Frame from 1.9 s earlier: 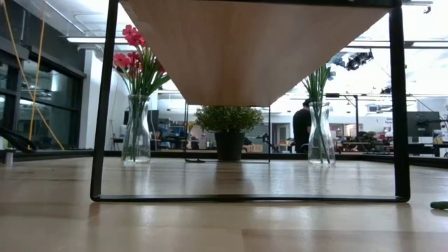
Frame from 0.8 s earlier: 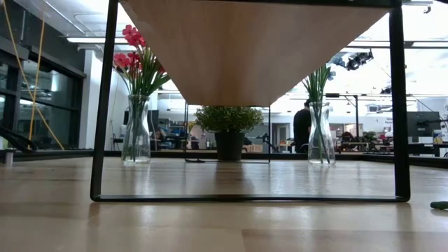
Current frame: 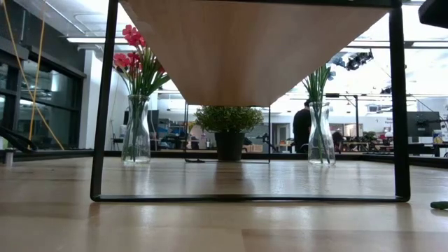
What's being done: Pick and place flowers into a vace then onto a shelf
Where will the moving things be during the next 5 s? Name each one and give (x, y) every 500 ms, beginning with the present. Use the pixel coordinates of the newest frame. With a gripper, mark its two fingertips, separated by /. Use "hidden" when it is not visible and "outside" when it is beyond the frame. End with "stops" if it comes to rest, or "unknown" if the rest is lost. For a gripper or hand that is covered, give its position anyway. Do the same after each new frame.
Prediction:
artificial flower bunch with thick green stem: (442, 205) (442, 205) (442, 205) (442, 205) (442, 205) (442, 205) (443, 205) (444, 203) (441, 198) (441, 193) (442, 190)

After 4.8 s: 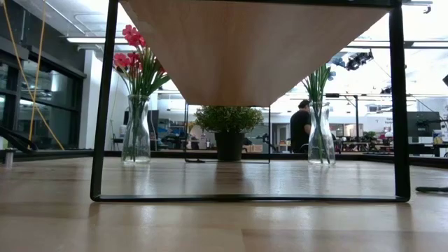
artificial flower bunch with thick green stem: (442, 190) hidden (430, 31) (434, 11) hidden hidden hidden hidden hidden hidden hidden

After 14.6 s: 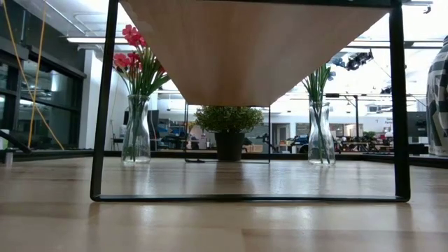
artificial flower bunch with thick green stem: hidden hidden hidden hidden (357, 14) (353, 30) (353, 42) (345, 50) (335, 59) (331, 66) (329, 72)
robot's right gripper: outside outside outside outside (351, 0)/(351, 0) (347, 26)/(347, 26) (349, 39)/(350, 39) (340, 48)/(340, 48) (330, 59)/(330, 59) (324, 69)/(324, 69) (323, 72)/(324, 73)

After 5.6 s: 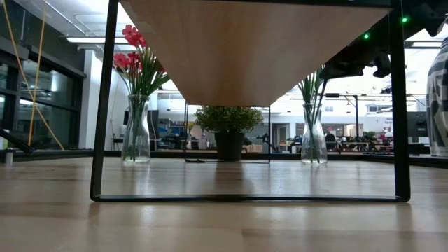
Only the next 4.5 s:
artificial flower bunch with thick green stem: (326, 79) (323, 82) (320, 85) stops
robot's right gripper: (320, 77)/(323, 78) (317, 78)/(321, 79) (315, 82)/(319, 83) (314, 85)/(319, 86) (316, 87)/(325, 88) (325, 83)/(335, 85) (323, 79)/(332, 82) (324, 81)/(334, 83) (324, 84)/(334, 86) (327, 75)/(336, 75)

